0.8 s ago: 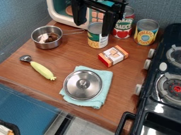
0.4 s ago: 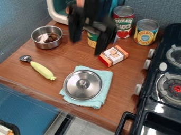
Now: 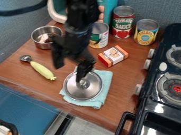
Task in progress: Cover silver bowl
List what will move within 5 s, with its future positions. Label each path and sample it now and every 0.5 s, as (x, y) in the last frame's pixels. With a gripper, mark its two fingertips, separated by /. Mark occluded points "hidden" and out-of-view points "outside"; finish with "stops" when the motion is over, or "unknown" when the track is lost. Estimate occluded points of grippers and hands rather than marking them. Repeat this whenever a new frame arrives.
silver pot lid: (83, 85) (83, 85) (83, 85) (83, 85) (83, 85) (83, 85) (83, 85) (82, 85) (78, 79) (74, 63) (67, 40)
black robot gripper: (59, 68)/(78, 81) (50, 75)/(68, 88) (53, 73)/(71, 83) (58, 75)/(76, 86) (63, 77)/(81, 88) (67, 79)/(85, 91) (74, 79)/(89, 90) (79, 81)/(87, 87) (76, 75)/(83, 79) (71, 58)/(78, 61) (63, 35)/(70, 37)

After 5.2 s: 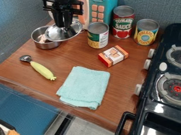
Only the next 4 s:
silver pot lid: (64, 30) (53, 24) (45, 24) (42, 30) (43, 34) (45, 34) (48, 34) stops
black robot gripper: (61, 26)/(67, 28) (50, 21)/(56, 21) (42, 21)/(49, 21) (39, 26)/(45, 27) (40, 30)/(47, 31) (41, 30)/(52, 31) (43, 30)/(56, 32) (42, 27)/(58, 29) (41, 25)/(60, 27)

